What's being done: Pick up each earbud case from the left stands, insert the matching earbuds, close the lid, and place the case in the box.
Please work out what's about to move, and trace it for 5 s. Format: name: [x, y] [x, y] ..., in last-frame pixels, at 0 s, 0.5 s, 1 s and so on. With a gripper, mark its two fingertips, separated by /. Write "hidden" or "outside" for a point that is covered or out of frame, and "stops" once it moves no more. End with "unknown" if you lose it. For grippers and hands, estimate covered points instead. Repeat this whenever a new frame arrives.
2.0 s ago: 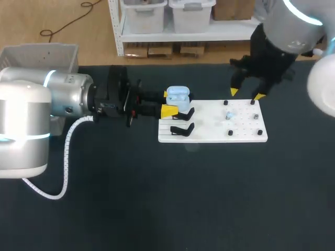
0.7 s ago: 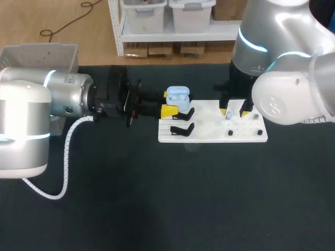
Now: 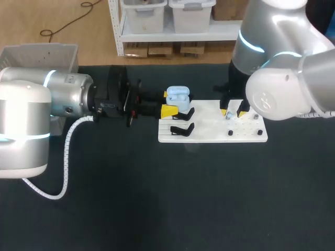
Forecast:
light blue earbud: [229, 115] [229, 115] [229, 115] [229, 115] [229, 115] [231, 113] [234, 106] [224, 94] [212, 81] [191, 85] [178, 88]
robot's right gripper: [226, 114]/[238, 116] [226, 116]/[238, 117] [226, 116]/[237, 117] [227, 116]/[235, 117] [227, 116]/[233, 117] [226, 115]/[232, 116] [231, 108]/[236, 109] [233, 93]/[239, 94] [210, 82]/[217, 82] [185, 87]/[192, 87] [171, 90]/[178, 90]

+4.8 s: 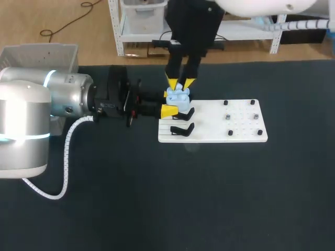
light blue earbud: [178, 88] [177, 89] [176, 91] [175, 93] [174, 94] [174, 96] [174, 98] [174, 98] [174, 98] [174, 98] hidden
robot's right gripper: [175, 89]/[182, 89] [172, 92]/[179, 92] [172, 93]/[178, 93] [172, 93]/[178, 93] [170, 95]/[177, 94] [169, 95]/[176, 95] [157, 92]/[185, 90] [173, 66]/[211, 72] [184, 75]/[220, 84] [183, 86]/[220, 93] [182, 83]/[219, 91]

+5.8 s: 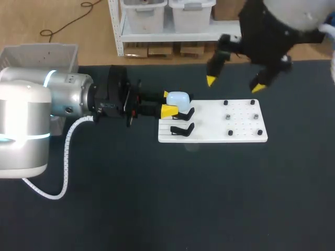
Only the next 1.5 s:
light blue earbud case: [178, 101] [171, 87] [123, 57] [47, 49]
robot's left gripper: [179, 101]/[178, 108] [175, 93]/[174, 100] [128, 54]/[128, 61] [42, 50]/[46, 55]
robot's right gripper: [211, 83]/[250, 89] [220, 93]/[256, 99] stops

